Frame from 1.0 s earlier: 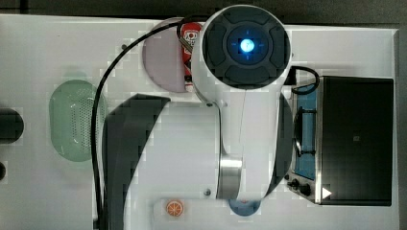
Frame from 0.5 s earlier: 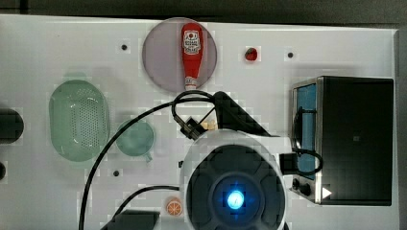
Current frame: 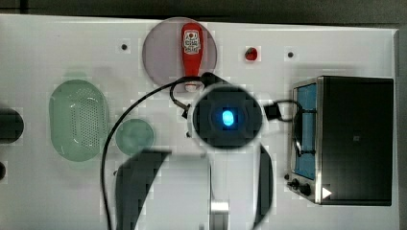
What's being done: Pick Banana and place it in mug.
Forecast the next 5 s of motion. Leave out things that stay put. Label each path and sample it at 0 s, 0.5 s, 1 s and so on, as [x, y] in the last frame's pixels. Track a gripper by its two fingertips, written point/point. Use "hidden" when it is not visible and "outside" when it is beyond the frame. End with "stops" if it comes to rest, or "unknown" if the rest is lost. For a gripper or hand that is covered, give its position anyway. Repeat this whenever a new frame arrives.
peeled toy banana: hidden hidden hidden hidden hidden hidden [226, 145] hidden hidden [113, 151] hidden
gripper: [234, 140]/[200, 120] [235, 138]/[205, 134] [224, 128]/[198, 134] [220, 134]/[198, 142] [222, 134]/[211, 138] [222, 127]/[211, 131] [236, 124]/[220, 126] [181, 126]/[166, 128] [119, 154]/[107, 153] [111, 152]/[99, 149] [142, 149]/[119, 140]

